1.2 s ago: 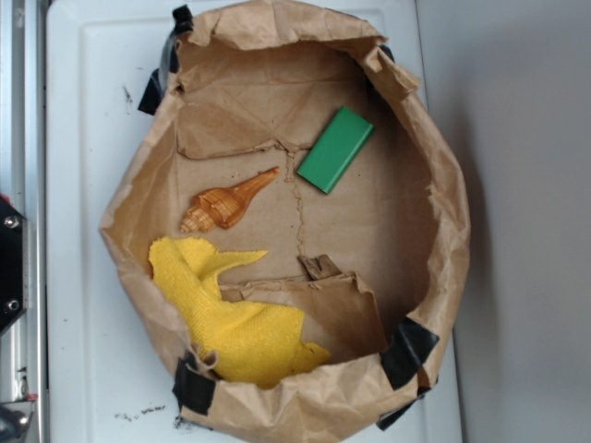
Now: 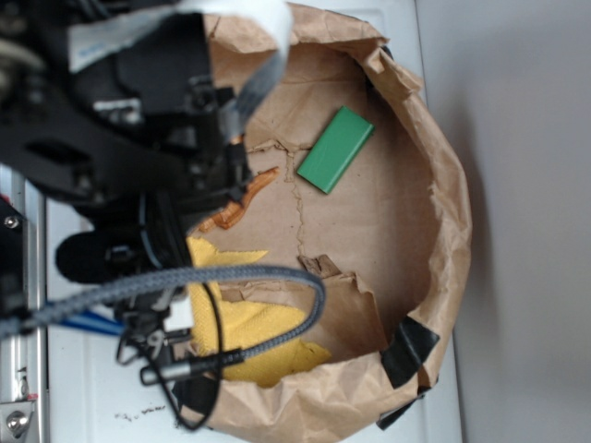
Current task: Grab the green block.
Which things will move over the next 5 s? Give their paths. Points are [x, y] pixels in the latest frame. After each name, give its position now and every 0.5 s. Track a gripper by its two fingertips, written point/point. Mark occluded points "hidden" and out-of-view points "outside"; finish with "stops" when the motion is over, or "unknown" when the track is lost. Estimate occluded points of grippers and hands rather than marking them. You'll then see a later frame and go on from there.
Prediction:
black robot gripper: [175, 143]/[199, 208] [238, 146]/[265, 205] [280, 145]/[311, 200] [292, 140]/[327, 191] [305, 134]/[344, 183] [317, 125]/[358, 172] [321, 120]/[364, 168] [322, 129]/[363, 172] [304, 123]/[345, 170] [284, 117]/[325, 167] [309, 131]/[348, 171]

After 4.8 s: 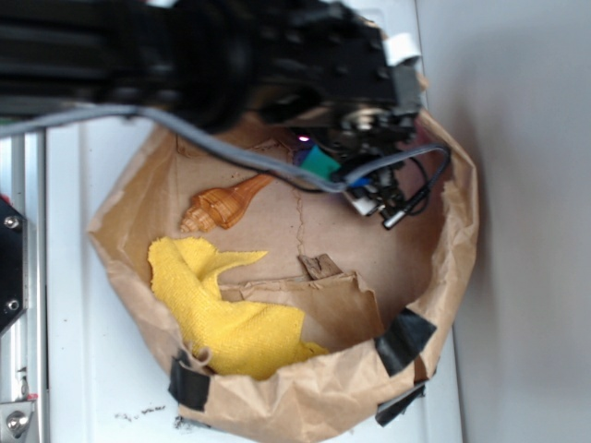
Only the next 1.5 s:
green block: [335, 150] [331, 168] [327, 186] [323, 205]
black robot gripper: [311, 123]/[352, 162] [305, 143]/[343, 184] [299, 163]/[333, 205] [292, 182]/[324, 226]

